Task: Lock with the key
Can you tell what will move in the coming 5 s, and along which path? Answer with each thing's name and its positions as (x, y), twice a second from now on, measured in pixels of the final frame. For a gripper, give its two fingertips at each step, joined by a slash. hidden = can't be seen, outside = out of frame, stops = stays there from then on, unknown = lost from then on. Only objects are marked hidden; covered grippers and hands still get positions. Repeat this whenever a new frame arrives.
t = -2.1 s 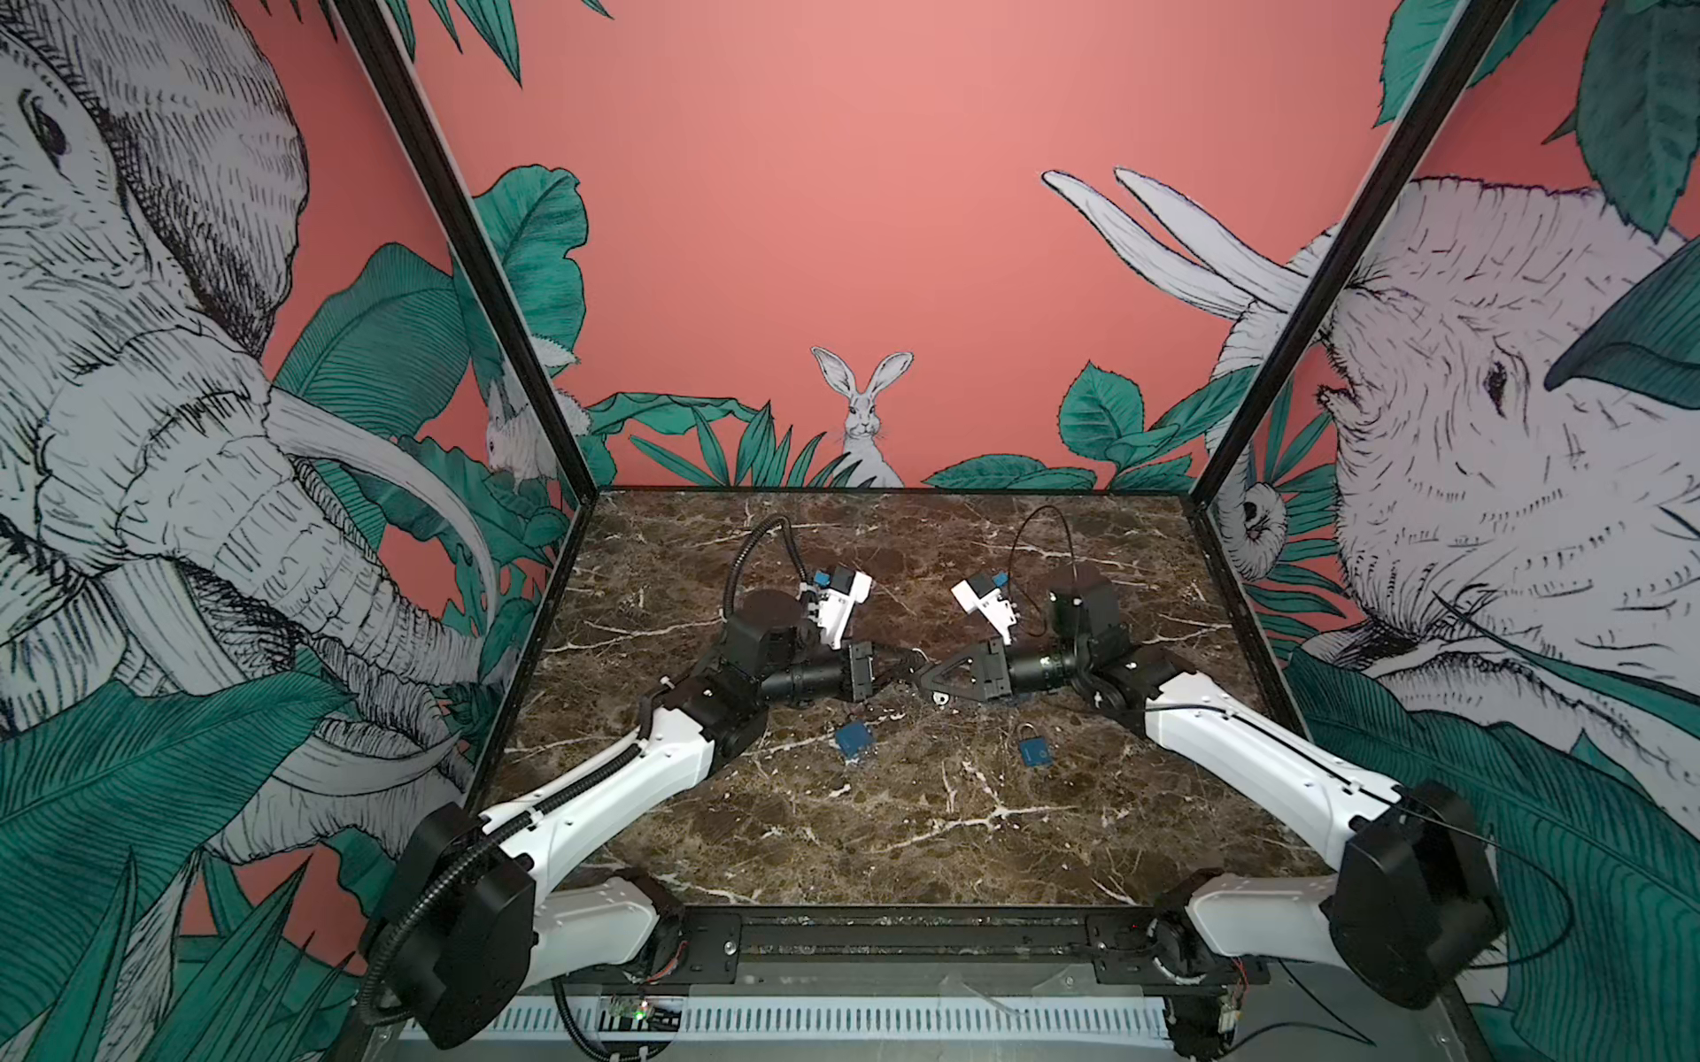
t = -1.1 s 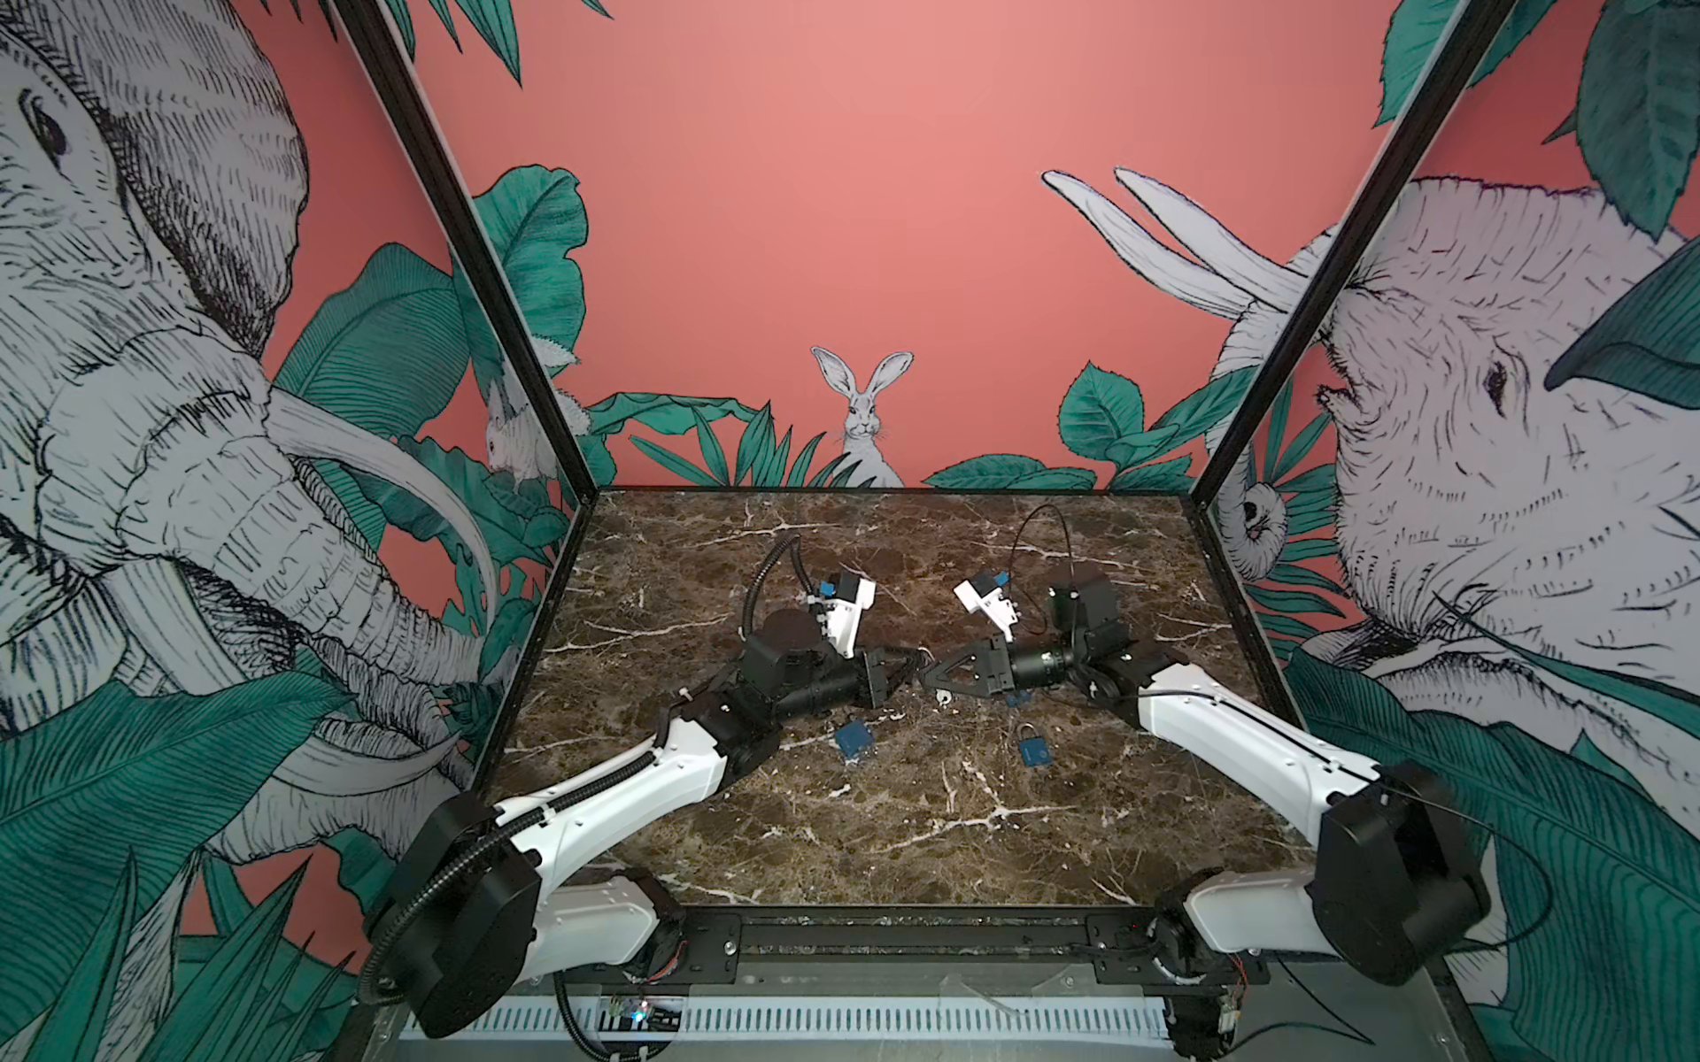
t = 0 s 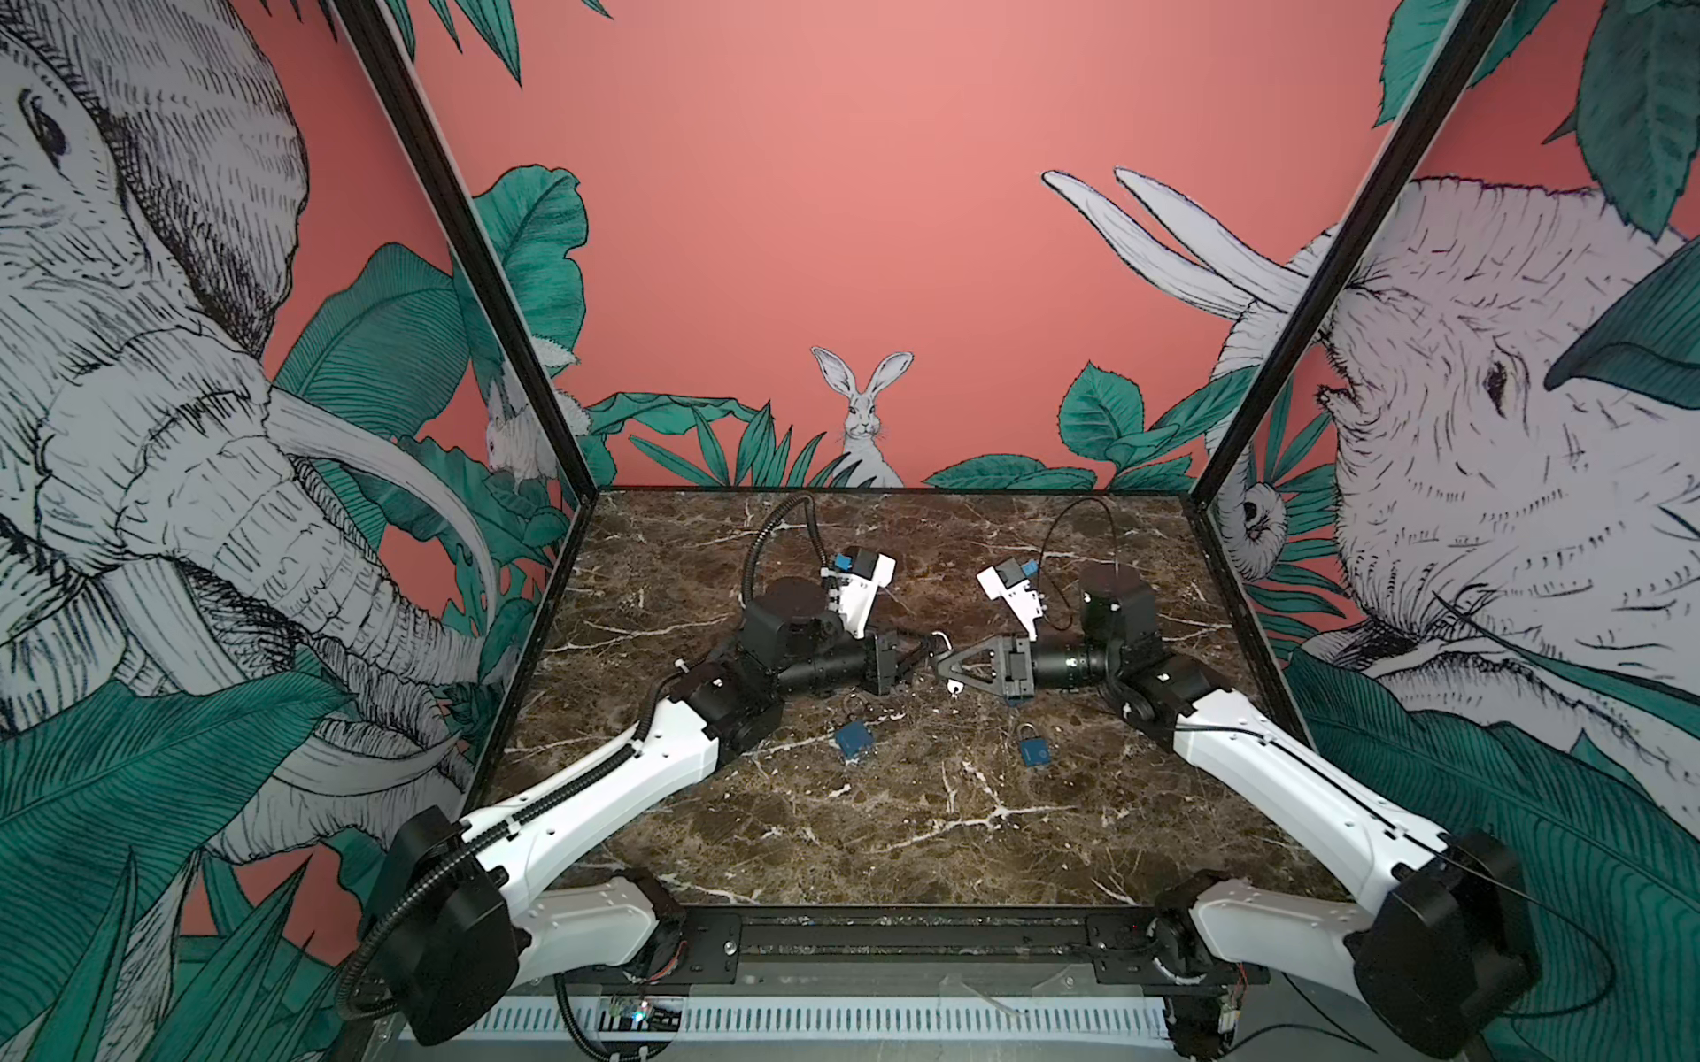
black padlock: (940, 658) (943, 643) (930, 664) (921, 676) (918, 673) (916, 669) (911, 673) (904, 672) (899, 662) (894, 651) (893, 646)
silver key: (954, 685) (954, 672) (944, 694) (940, 708) (937, 706) (935, 703) (931, 707) (925, 708) (920, 693) (915, 679) (914, 672)
robot's left gripper: (936, 645)/(938, 646) (915, 640)/(928, 646) (908, 642)/(922, 650) (908, 645)/(919, 651) (915, 650)/(917, 651) (915, 647)/(916, 648) (912, 658)/(913, 659) (900, 665)/(901, 665) (899, 658)/(901, 658) (892, 645)/(893, 645) (895, 627)/(896, 627)
robot's right gripper: (941, 667)/(942, 666) (941, 656)/(943, 656) (928, 685)/(929, 685) (924, 697)/(924, 697) (922, 695)/(922, 694) (920, 691)/(920, 691) (918, 691)/(918, 691) (907, 692)/(907, 693) (906, 680)/(906, 681) (899, 665)/(898, 666) (902, 654)/(902, 654)

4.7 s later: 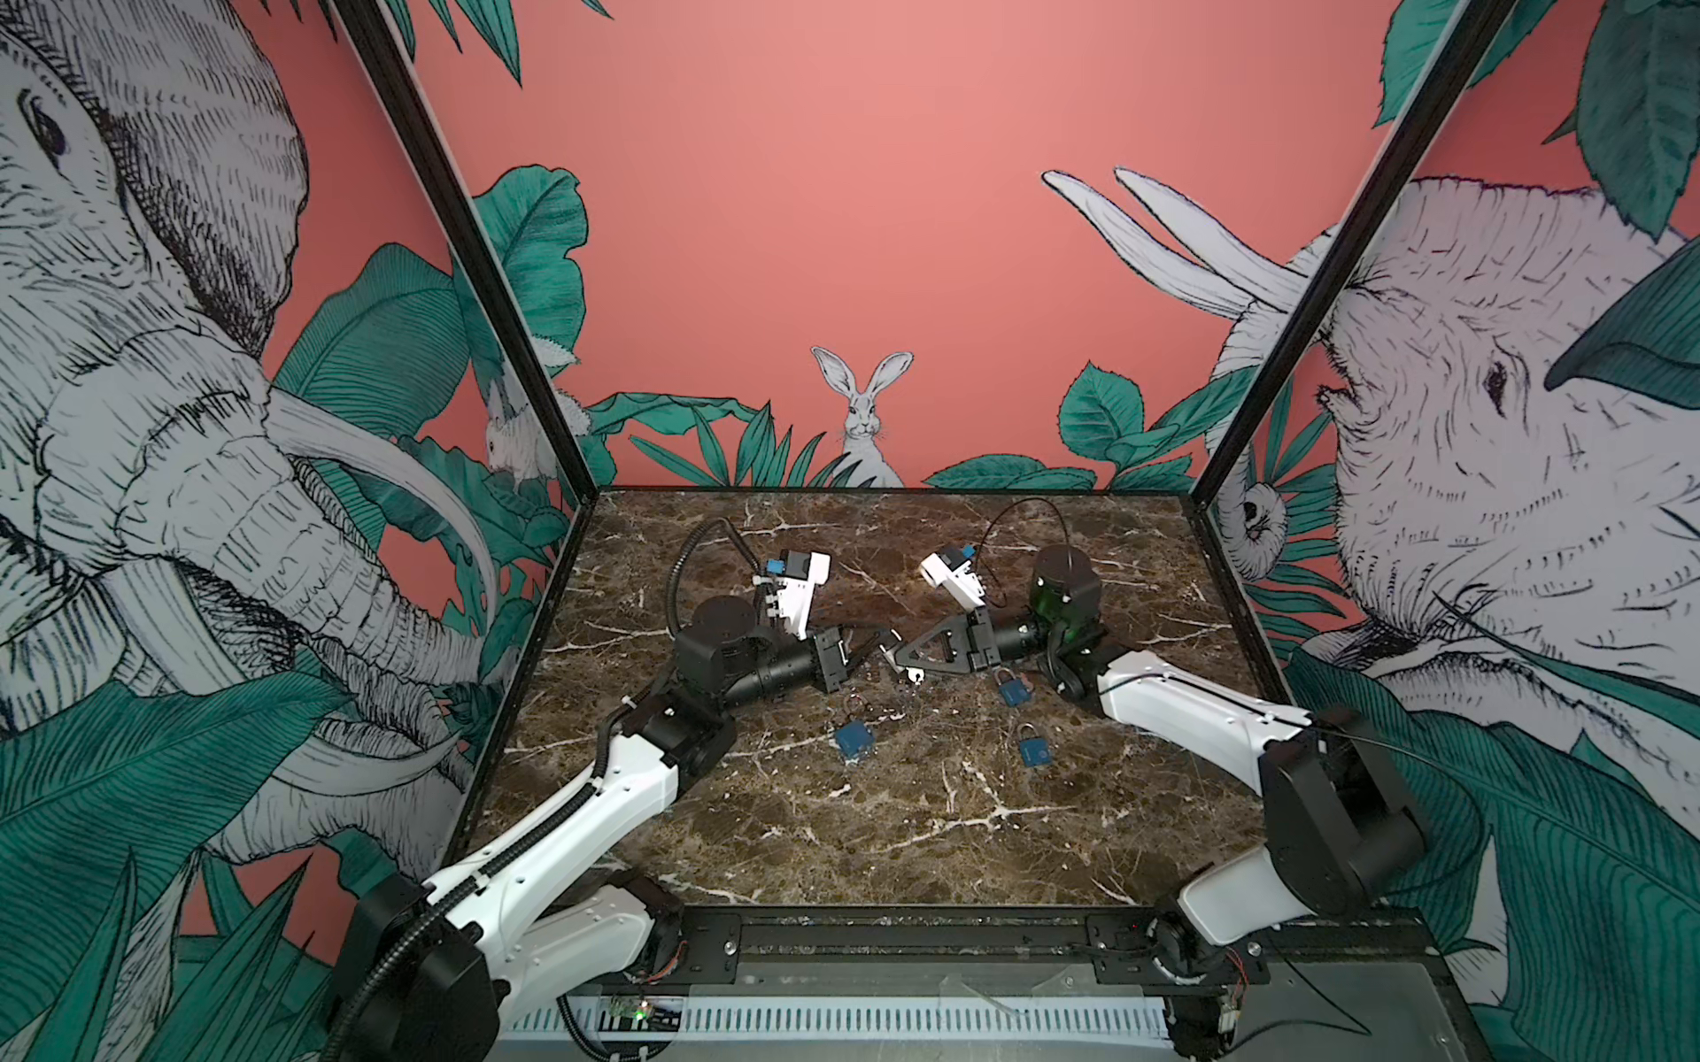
black padlock: (892, 648) (894, 645) (895, 643) (890, 643) (886, 636) (885, 628) (869, 615) (908, 680) (959, 749) (969, 765) (976, 775)
silver key: (914, 674) (914, 671) (914, 667) (907, 665) (902, 659) (900, 654) (908, 659) (980, 650) (1028, 706) hidden hidden
robot's left gripper: (890, 634)/(892, 634) (895, 627)/(896, 628) (896, 634)/(896, 634) (894, 635)/(894, 635) (879, 619)/(880, 619) (878, 616)/(878, 616) (854, 592)/(855, 592) (903, 664)/(904, 664) (958, 735)/(959, 735) (975, 753)/(977, 753) (979, 764)/(980, 764)
robot's right gripper: (900, 659)/(899, 660) (902, 655)/(902, 655) (901, 652)/(901, 652) (901, 638)/(901, 640) (907, 646)/(909, 648) (898, 659)/(898, 659) (904, 679)/(904, 679) (978, 663)/(978, 663) (1032, 710)/(1032, 710) (1035, 728)/(1035, 728) (1032, 735)/(1032, 735)

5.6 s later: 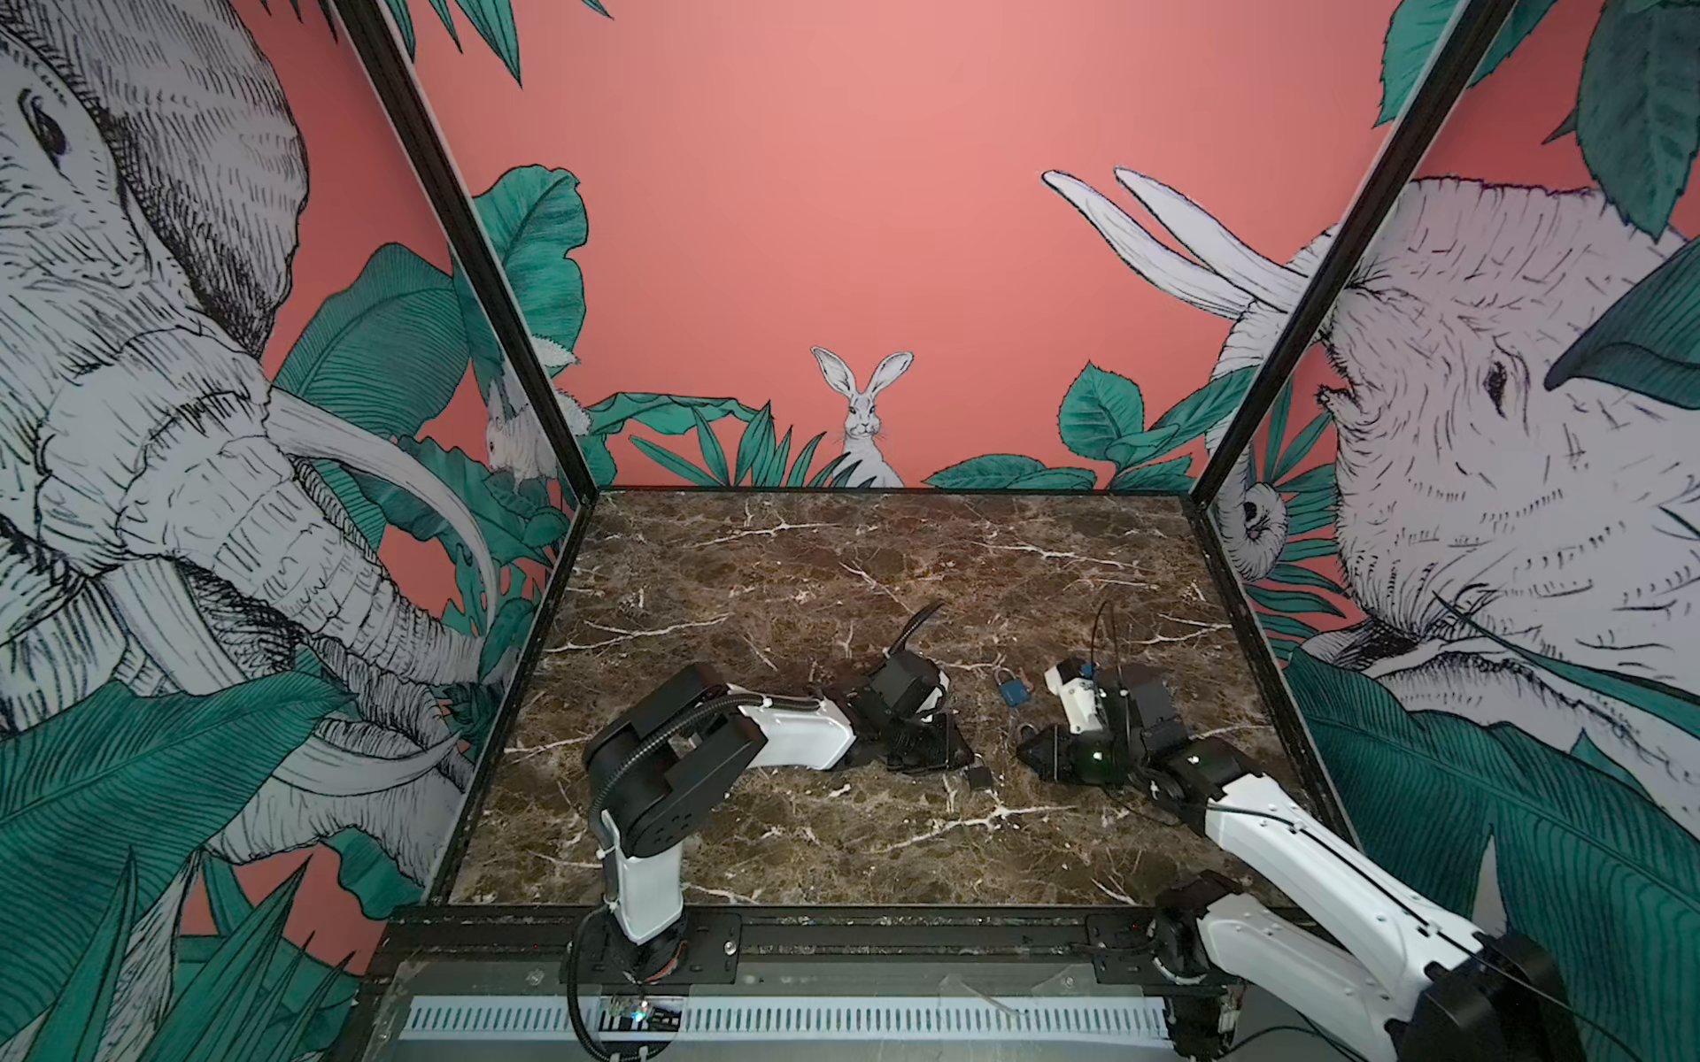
robot's left gripper: (957, 762)/(973, 759) (939, 724)/(952, 723) (917, 726)/(931, 724) (913, 725)/(926, 723) (876, 683)/(890, 680) (787, 655)/(804, 648) (771, 662)/(786, 654) (773, 664)/(788, 656) (771, 665)/(786, 657) (770, 664)/(784, 657) (787, 662)/(801, 656)
robot's right gripper: (1018, 752)/(1018, 752) (1007, 775)/(1007, 775) (997, 773)/(998, 773) (997, 770)/(1006, 772) (989, 738)/(1001, 740) (906, 684)/(940, 682) (891, 676)/(917, 678) stops

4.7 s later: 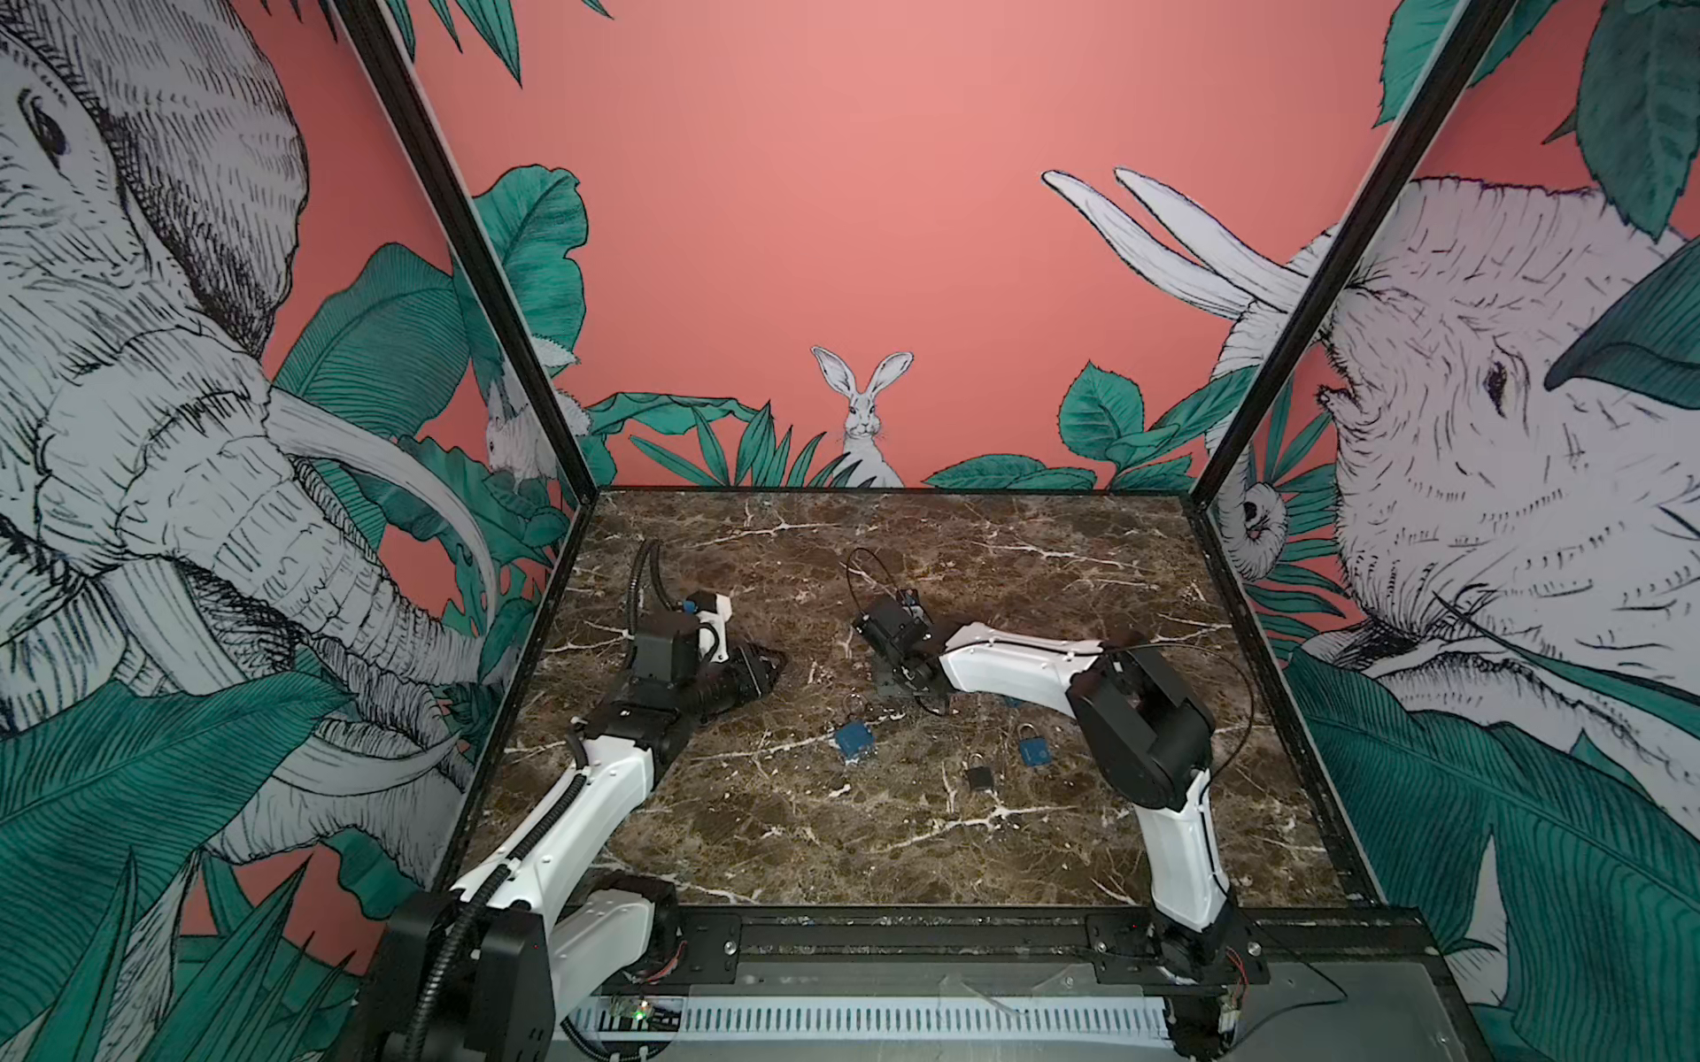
black padlock: hidden hidden (900, 674) (900, 674) hidden hidden hidden (927, 645) (933, 642) (939, 637) (947, 632)
robot's left gripper: (771, 666)/(785, 659) (803, 668)/(816, 662) (866, 668)/(877, 663) (902, 679)/(912, 676) (913, 680)/(921, 678) (917, 684)/(921, 683) (924, 678)/(925, 677) (928, 648)/(929, 647) (934, 616)/(935, 615) (940, 606)/(941, 605) (945, 605)/(946, 604)
robot's right gripper: (898, 673)/(913, 673) (899, 675)/(915, 671) (903, 714)/(918, 707) (902, 716)/(917, 709) (902, 716)/(917, 708) (902, 716)/(917, 708) (905, 713)/(920, 706) (907, 701)/(938, 687) (971, 676)/(995, 669) (958, 669)/(976, 661) (956, 656)/(970, 648)

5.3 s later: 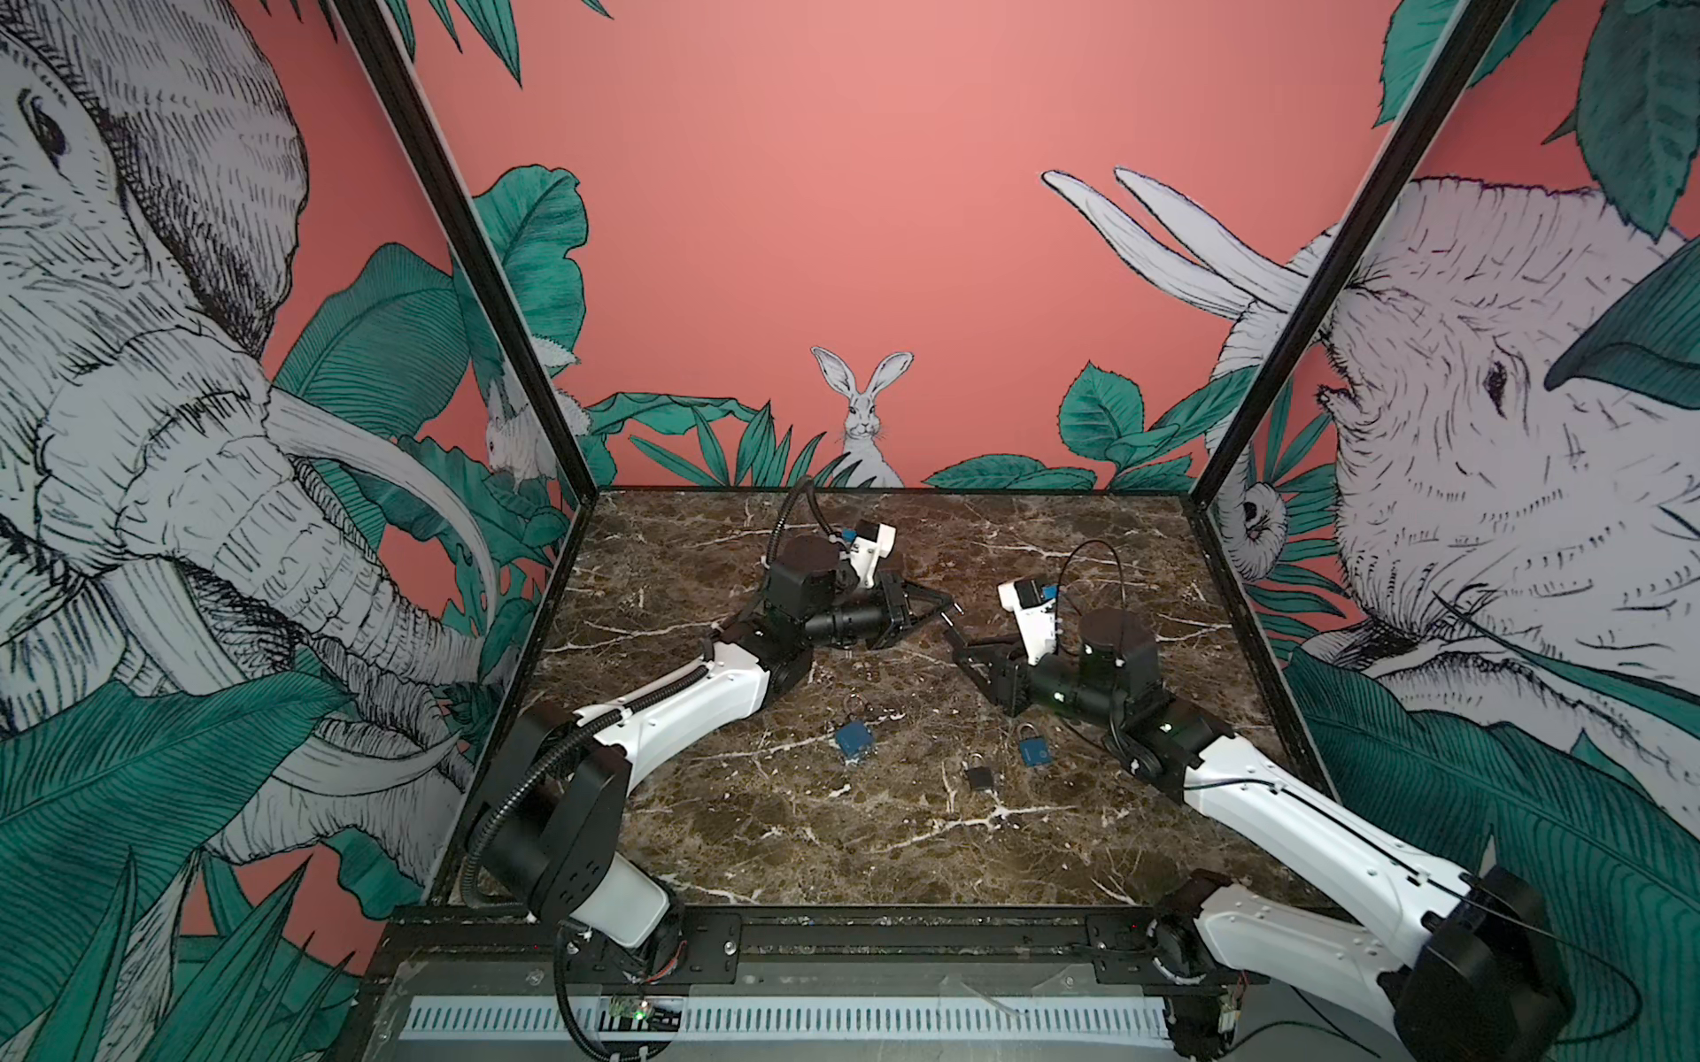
black padlock: (954, 629) (959, 627) (961, 628) (972, 637) (972, 669) (970, 684) (967, 686) (964, 687) (964, 686) (964, 679) (959, 673)
robot's left gripper: (950, 602)/(951, 601) (956, 601)/(957, 600) (957, 602)/(958, 601) (945, 606)/(955, 598) (907, 601)/(923, 598) (920, 616)/(933, 619) (953, 642)/(964, 646) (950, 653)/(961, 657) (951, 653)/(961, 658) (945, 655)/(954, 660) (930, 640)/(938, 643)
robot's right gripper: (954, 655)/(966, 648) (952, 645)/(960, 640) (955, 643)/(958, 642) (966, 655)/(969, 653) (972, 688)/(974, 686) (962, 702)/(964, 700) (959, 706)/(961, 704) (957, 702)/(959, 700) (959, 703)/(961, 702) (961, 686)/(962, 685) (960, 686)/(961, 685)

